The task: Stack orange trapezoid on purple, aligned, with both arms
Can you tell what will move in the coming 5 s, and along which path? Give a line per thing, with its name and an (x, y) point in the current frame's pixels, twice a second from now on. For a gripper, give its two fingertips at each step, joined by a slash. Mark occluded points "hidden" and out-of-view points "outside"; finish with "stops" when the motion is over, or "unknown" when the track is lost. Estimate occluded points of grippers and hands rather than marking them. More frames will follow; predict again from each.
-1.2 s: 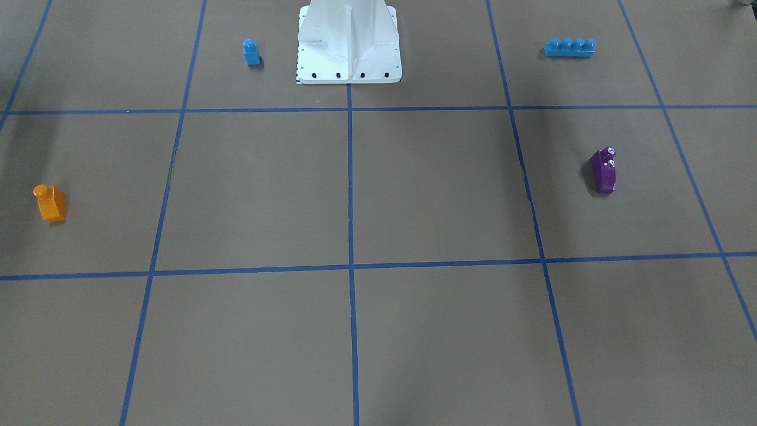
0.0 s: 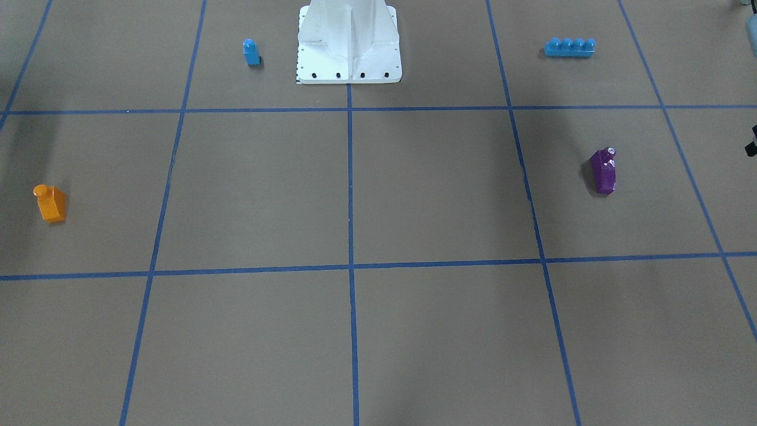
purple trapezoid block: (603, 172) (603, 172) (603, 172) (603, 172) (603, 172) (603, 172) (599, 172) (575, 176) (552, 180) (487, 201) (404, 228)
robot's left gripper: outside/(749, 155) (754, 162)/(711, 155) (664, 159)/(626, 159) (627, 157)/(590, 158) (623, 158)/(585, 158) (623, 162)/(588, 163) (608, 167)/(593, 168) (597, 163)/(583, 163) (564, 172)/(549, 169) (489, 200)/(474, 195) (408, 227)/(393, 221)

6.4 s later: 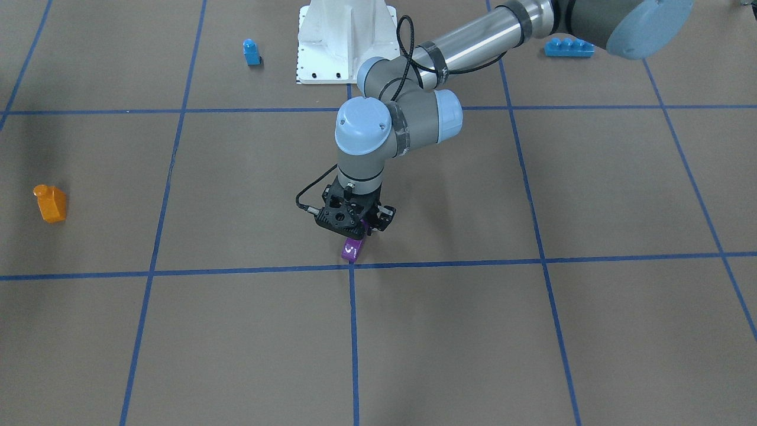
orange trapezoid block: (50, 204) (50, 204) (50, 204) (51, 204) (53, 204) (56, 204) (115, 204) (174, 205) (231, 207) (282, 209) (333, 212)
robot's left gripper: (363, 234)/(345, 227) (384, 246)/(342, 232) (423, 243)/(372, 231) (521, 221)/(462, 206) (564, 218)/(504, 203) (570, 216)/(511, 201) (585, 213)/(527, 199) (677, 212)/(616, 196) (739, 205)/(679, 191) outside/(701, 191) outside/(708, 194)
robot's right gripper: outside outside (11, 194)/outside (40, 198)/outside (60, 195)/(14, 204) (61, 200)/(41, 204) (81, 204)/(65, 207) (156, 213)/(139, 214) (286, 191)/(269, 188) (356, 191)/(341, 184) (371, 204)/(356, 197)

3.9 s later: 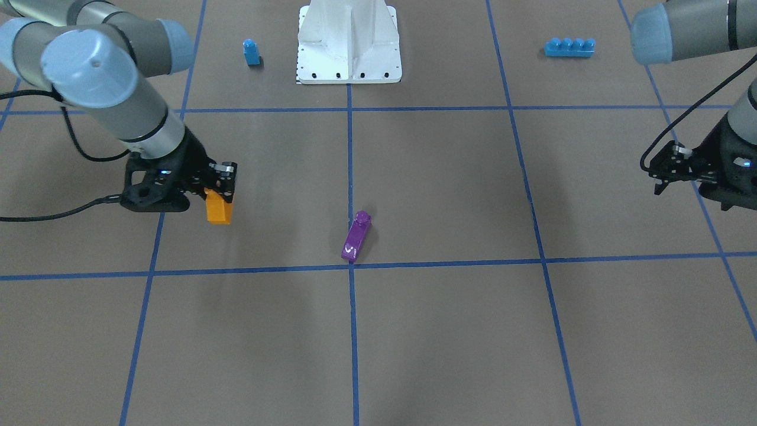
orange trapezoid block: (218, 206) (269, 208) (319, 211) (358, 214) (357, 216) (356, 219) (355, 221) stops
robot's left gripper: (731, 207)/(669, 193) (753, 202)/(696, 191) outside/(708, 193) stops
robot's right gripper: (254, 197)/(237, 196) (343, 188)/(327, 183) (372, 200)/(357, 193) (368, 219)/(354, 212) (365, 225)/(351, 218) (365, 224)/(351, 216) (364, 224)/(350, 217) (363, 226)/(349, 218) (365, 229)/(351, 222) (366, 230)/(352, 223) (375, 233)/(345, 218)

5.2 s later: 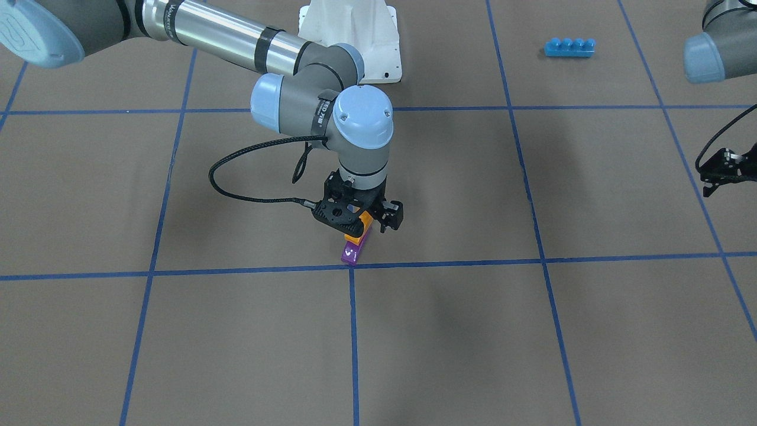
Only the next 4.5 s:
robot's left gripper: outside/(707, 196) outside/(717, 195) outside/(723, 195) outside outside stops
robot's right gripper: (380, 233)/(341, 215) (321, 233)/(275, 220) (115, 230)/(57, 232) outside outside outside outside stops

